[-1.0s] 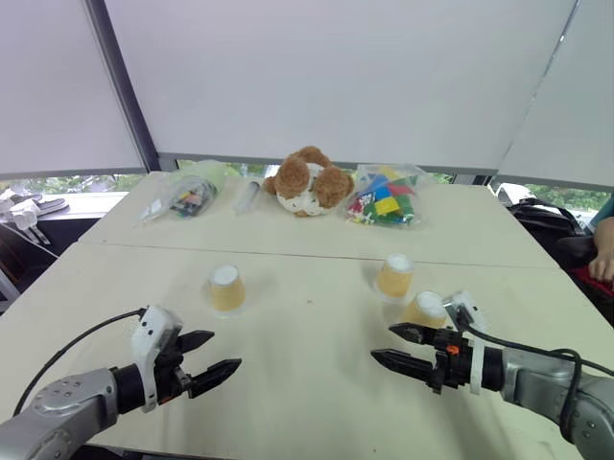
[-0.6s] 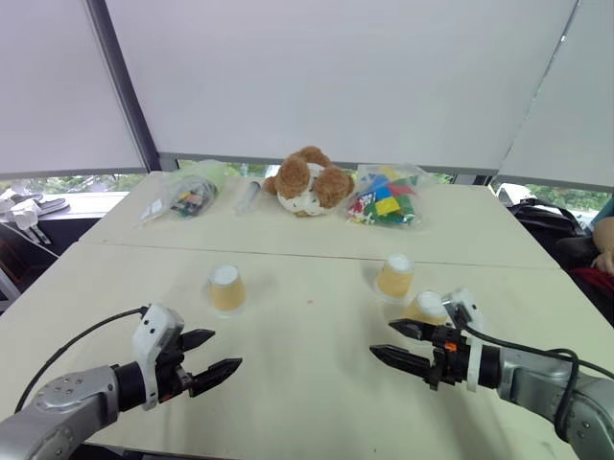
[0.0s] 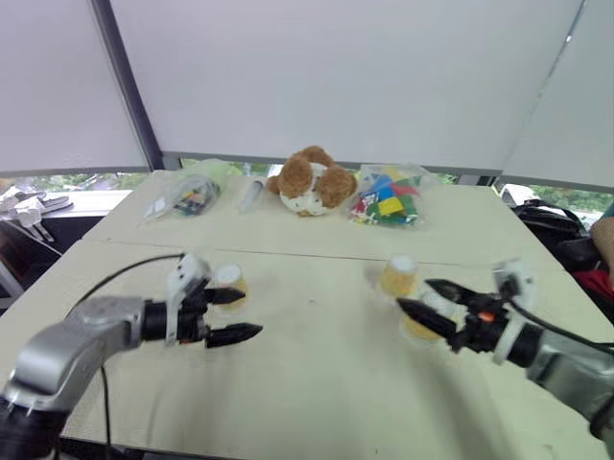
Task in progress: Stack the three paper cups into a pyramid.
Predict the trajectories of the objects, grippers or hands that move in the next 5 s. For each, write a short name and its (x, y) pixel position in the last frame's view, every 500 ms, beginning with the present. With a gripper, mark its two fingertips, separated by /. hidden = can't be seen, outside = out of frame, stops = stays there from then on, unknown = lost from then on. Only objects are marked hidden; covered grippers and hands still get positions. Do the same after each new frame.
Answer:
yellow paper cup: (421, 319) (421, 319) (420, 319) (364, 321) (319, 324) stops
yellow paper cup: (394, 278) (394, 278) (394, 278) (394, 278) (394, 278) (394, 278) (394, 278) (395, 278) (395, 279) (385, 295) (369, 324)
left gripper: (263, 328)/(246, 294) (274, 333)/(262, 296) (270, 335)/(255, 300) (261, 350)/(246, 312) (253, 361)/(239, 321) (260, 342)/(244, 305) (260, 341)/(244, 304) (259, 345)/(243, 308) (259, 346)/(243, 309) (258, 349)/(242, 312) (256, 354)/(240, 317)
right gripper: (396, 300)/(425, 281) (415, 303)/(448, 291) (413, 314)/(438, 304) (357, 320)/(379, 298) (314, 324)/(333, 294) (364, 270)/(390, 251) (377, 257)/(405, 244) (382, 259)/(409, 250) (386, 266)/(409, 258) (376, 285)/(398, 273) (360, 318)/(383, 300)

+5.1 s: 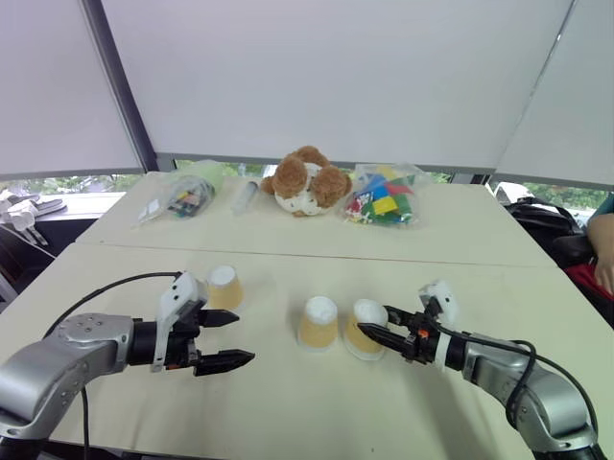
yellow paper cup: (226, 290) (226, 290) (226, 290) (226, 290) (226, 290) (226, 290) (228, 290) (241, 280) (297, 248) (344, 276) (348, 290)
left gripper: (255, 355)/(240, 318) (255, 357)/(239, 321) (245, 339)/(226, 308) (236, 319)/(214, 293) (231, 304)/(206, 281) (233, 293)/(206, 271) (244, 285)/(219, 265) (263, 270)/(241, 253) (321, 243)/(302, 216) (368, 274)/(354, 242) (373, 292)/(361, 257)
right gripper: (357, 325)/(380, 305) (347, 327)/(369, 308) (356, 328)/(375, 300) (356, 328)/(373, 293) (342, 329)/(356, 292) (333, 328)/(345, 289) (330, 328)/(343, 289) (336, 325)/(350, 287) (371, 316)/(386, 281) (392, 333)/(416, 300) (391, 337)/(416, 305)

